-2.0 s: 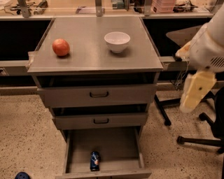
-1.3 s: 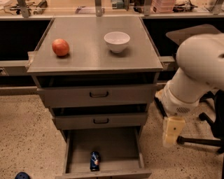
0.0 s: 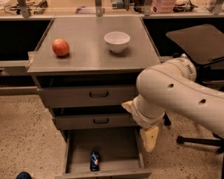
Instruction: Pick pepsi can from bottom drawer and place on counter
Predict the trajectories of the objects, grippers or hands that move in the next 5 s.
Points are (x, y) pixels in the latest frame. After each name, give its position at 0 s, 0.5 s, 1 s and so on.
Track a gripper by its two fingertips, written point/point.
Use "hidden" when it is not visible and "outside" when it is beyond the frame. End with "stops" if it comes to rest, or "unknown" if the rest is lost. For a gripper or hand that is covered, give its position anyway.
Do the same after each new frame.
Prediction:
robot gripper with yellow fingers: (122, 105)/(149, 151) (118, 108)/(146, 149) (108, 116)/(140, 143) (105, 118)/(138, 142) (98, 129)/(132, 146) (92, 139)/(126, 150) (89, 139)/(123, 148) (84, 138)/(117, 147) (83, 139)/(114, 146) (83, 141)/(113, 147) (82, 143)/(112, 148)

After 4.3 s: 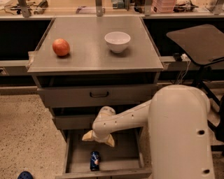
robot gripper with yellow fingers: (83, 140)/(113, 146) (82, 142)/(113, 148) (82, 145)/(111, 149) (80, 147)/(109, 151) (78, 151)/(106, 153) (77, 153)/(104, 155) (75, 156)/(102, 157) (74, 158)/(101, 159) (75, 159)/(101, 160) (77, 160)/(101, 161) (82, 160)/(100, 162)

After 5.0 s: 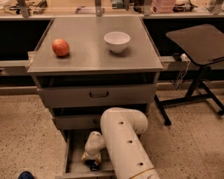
blue pepsi can: (95, 161) (92, 162) (92, 162) (93, 162) (97, 162) (102, 162) (105, 162) (111, 162) (130, 161) (143, 156) (142, 142)
robot gripper with yellow fingers: (82, 160)/(100, 162) (86, 161)/(97, 162) (86, 161)/(97, 162) (88, 161)/(98, 162) (92, 161)/(99, 163) (96, 160)/(100, 163) (99, 159)/(102, 163) (105, 160)/(108, 162) (125, 161)/(127, 159) (137, 157)/(140, 153) (135, 144)/(139, 139)

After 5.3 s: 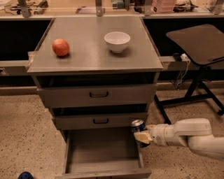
blue pepsi can: (141, 134) (141, 117) (141, 107) (139, 97) (137, 86) (138, 74) (140, 63) (142, 60) (143, 53) (145, 51) (146, 49)
robot gripper with yellow fingers: (134, 135)/(138, 130) (135, 119)/(139, 113) (134, 109)/(138, 103) (132, 99)/(136, 92) (130, 88)/(134, 82) (131, 75)/(135, 70) (134, 64)/(138, 59) (135, 61)/(139, 56) (137, 53)/(141, 50) (138, 50)/(142, 48) (139, 48)/(142, 46)

